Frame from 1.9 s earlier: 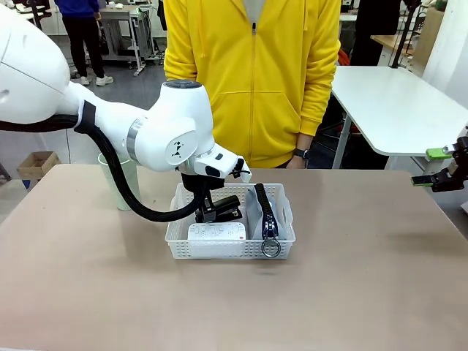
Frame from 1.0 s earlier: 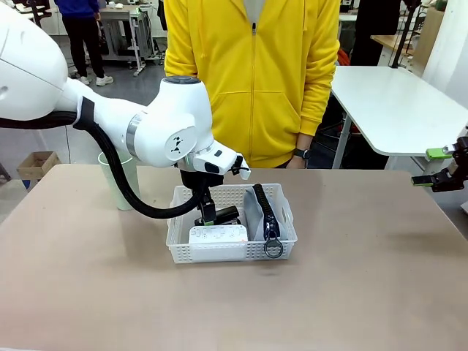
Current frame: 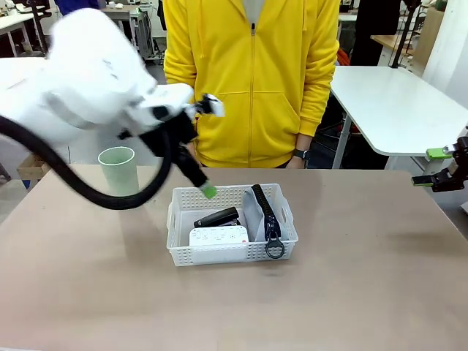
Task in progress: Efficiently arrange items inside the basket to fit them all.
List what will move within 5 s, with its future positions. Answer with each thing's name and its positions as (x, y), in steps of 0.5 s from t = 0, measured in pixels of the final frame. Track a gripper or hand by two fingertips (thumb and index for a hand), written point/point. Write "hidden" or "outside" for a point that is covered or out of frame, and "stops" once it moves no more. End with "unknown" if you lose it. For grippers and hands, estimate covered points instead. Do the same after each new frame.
hand on the left: (203, 174)/(197, 184) (205, 171)/(201, 181) (218, 161)/(214, 169) (221, 170)/(212, 183) (208, 200)/(192, 223) (210, 201)/(193, 226) (209, 184)/(199, 204) (204, 163)/(204, 173) (193, 168)/(189, 178) (175, 173)/(173, 184) (176, 173)/(173, 183)
hand on the right: (285, 175)/(288, 186) (282, 173)/(285, 183) (270, 159)/(272, 169) (249, 158)/(252, 174) (236, 182)/(241, 211) (238, 186)/(242, 217) (243, 170)/(241, 195) (260, 159)/(254, 169) (272, 170)/(274, 181) (265, 173)/(268, 184) (266, 175)/(269, 186)
robot's left gripper: (213, 195)/(202, 178) (88, 171)/(93, 175) (10, 148)/(27, 170) (22, 155)/(39, 177) (15, 153)/(32, 175) (16, 153)/(33, 175) (16, 153)/(33, 175) (37, 166)/(48, 168) (42, 172)/(43, 146) (43, 172)/(43, 144) (60, 187)/(65, 163)

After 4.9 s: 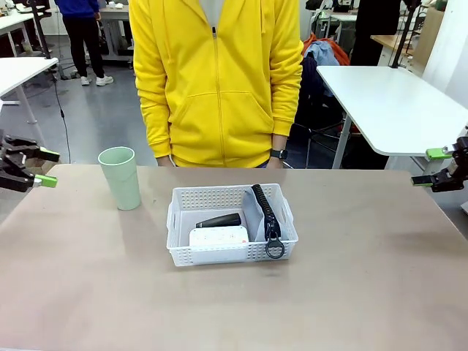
light green cup: (121, 178) (121, 178) (121, 178) (121, 178) (121, 178) (123, 178) (124, 179) (120, 174) (97, 173) (64, 177) (103, 188)
hand on the left: (175, 173)/(173, 184) (179, 173)/(176, 183) (193, 173)/(189, 183) (195, 172)/(191, 182) (197, 172)/(193, 182) stops
hand on the right: (265, 175)/(268, 186) (267, 174)/(270, 185) (279, 175)/(282, 186) (280, 175)/(283, 186) (282, 175)/(285, 186) stops
robot's left gripper: (55, 184)/(60, 159) (84, 197)/(88, 174) (104, 202)/(107, 180) (116, 199)/(118, 178) (120, 199)/(123, 179) (125, 184)/(127, 166) (130, 178)/(132, 168) (129, 176)/(131, 166) (84, 157)/(91, 146) (52, 188)/(72, 161) (54, 185)/(74, 159)

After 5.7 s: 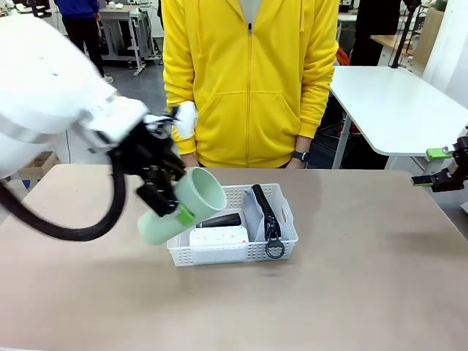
light green cup: (183, 205) (192, 195) (201, 185) (210, 190) (213, 198) (214, 202) (214, 204) stops
robot's left gripper: (188, 219)/(195, 191) (208, 196)/(205, 174) (219, 193)/(214, 172) (227, 201)/(221, 179) (227, 209)/(221, 188) (230, 214)/(224, 193) (230, 215)/(223, 193) (230, 215)/(223, 192) (230, 197)/(222, 174) (218, 190)/(212, 166) (212, 178)/(206, 157)

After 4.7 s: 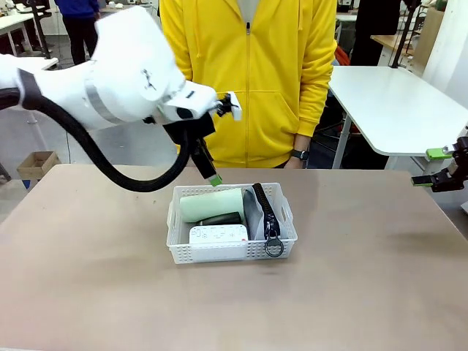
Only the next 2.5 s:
robot's left gripper: (217, 184)/(211, 162) (216, 182)/(210, 161) (194, 163)/(194, 163) (100, 103)/(111, 136) (33, 115)/(54, 152) (49, 110)/(69, 146)

